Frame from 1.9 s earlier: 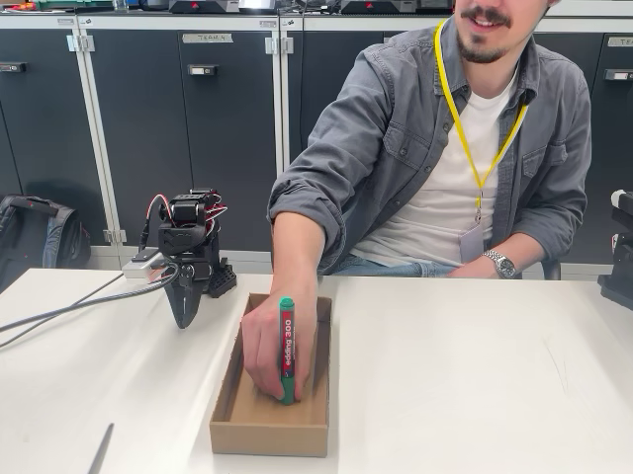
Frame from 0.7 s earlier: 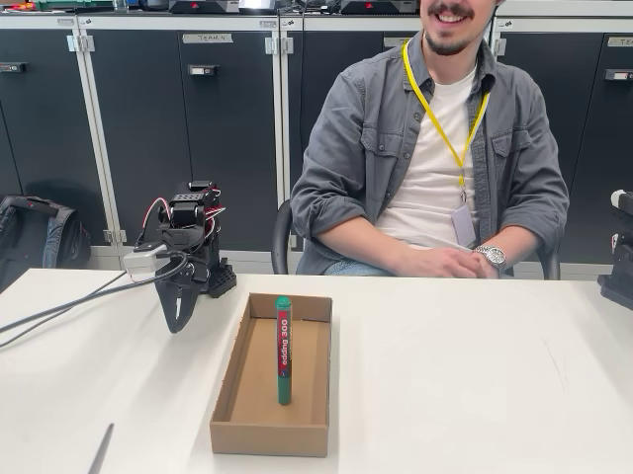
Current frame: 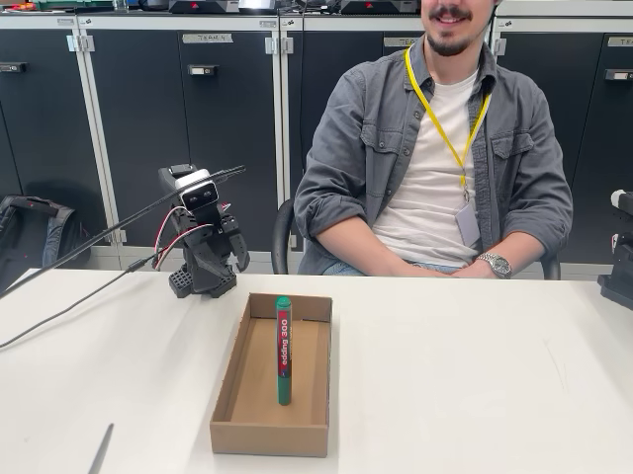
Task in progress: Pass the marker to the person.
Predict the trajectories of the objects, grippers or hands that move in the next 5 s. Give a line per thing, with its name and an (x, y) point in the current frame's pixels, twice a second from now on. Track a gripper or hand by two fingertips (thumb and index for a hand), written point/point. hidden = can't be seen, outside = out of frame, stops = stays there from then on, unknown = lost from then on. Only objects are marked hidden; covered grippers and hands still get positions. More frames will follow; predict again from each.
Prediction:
hand on the left: (453, 270)/(468, 283) (453, 270)/(468, 283) (453, 270)/(468, 283) (447, 270)/(464, 283) (428, 210)/(491, 224) (410, 206)/(504, 216) (412, 209)/(510, 221) (419, 211)/(515, 225) (423, 213)/(517, 229) stops
gripper: (236, 278)/(244, 274) (237, 297)/(252, 289) (265, 295)/(279, 286) (278, 305)/(295, 293) (277, 326)/(295, 316) (294, 315)/(311, 304) (291, 318)/(310, 306) (286, 319)/(311, 303) (280, 323)/(306, 307) (274, 331)/(304, 314) (283, 330)/(313, 311)

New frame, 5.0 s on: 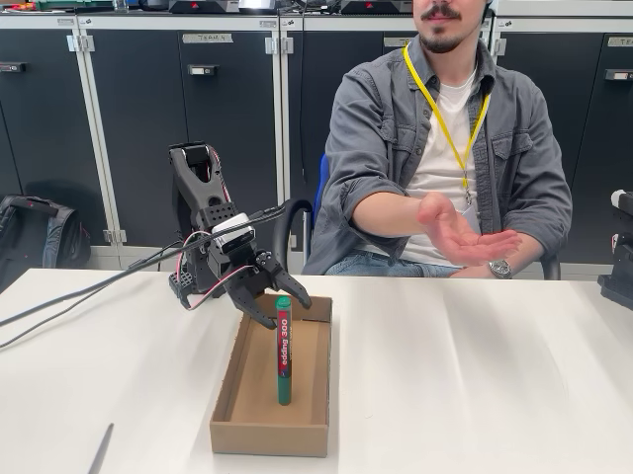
hand on the left: (422, 216)/(516, 233) (424, 217)/(517, 234) (425, 218)/(517, 235) (426, 218)/(517, 236) (427, 219)/(518, 237) (430, 220)/(519, 239) stops
gripper: (283, 330)/(313, 311) (282, 333)/(312, 314) (288, 333)/(317, 314) (287, 334)/(317, 315) (288, 330)/(316, 310) (283, 326)/(311, 307) (269, 329)/(299, 310) (257, 332)/(287, 314) (280, 321)/(309, 301) (265, 324)/(295, 305) (271, 316)/(300, 297)

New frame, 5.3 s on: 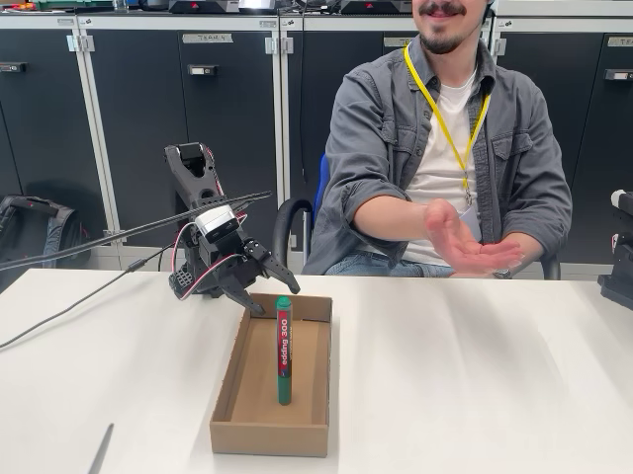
green marker: (284, 351) (284, 351) (284, 351) (284, 351) (284, 351) (284, 351) (284, 351) (284, 351) (284, 351) (258, 406) (234, 400)
gripper: (267, 317)/(296, 298) (258, 322)/(288, 303) (263, 333)/(292, 315) (281, 329)/(310, 309) (287, 326)/(315, 306) (280, 331)/(308, 312) (281, 325)/(309, 306) (257, 334)/(288, 316) (258, 345)/(290, 327) (253, 361)/(286, 342) (259, 363)/(292, 344)

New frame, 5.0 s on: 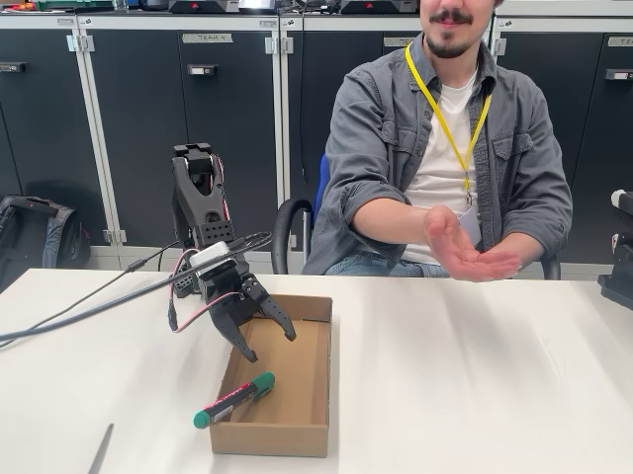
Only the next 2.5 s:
green marker: (234, 400) (234, 400) (234, 401) (247, 402) (263, 377) (279, 346)
gripper: (259, 363)/(292, 344) (228, 388)/(259, 374) (234, 390)/(262, 378) (238, 406)/(265, 397) (243, 408)/(253, 406) (267, 389)/(276, 384)

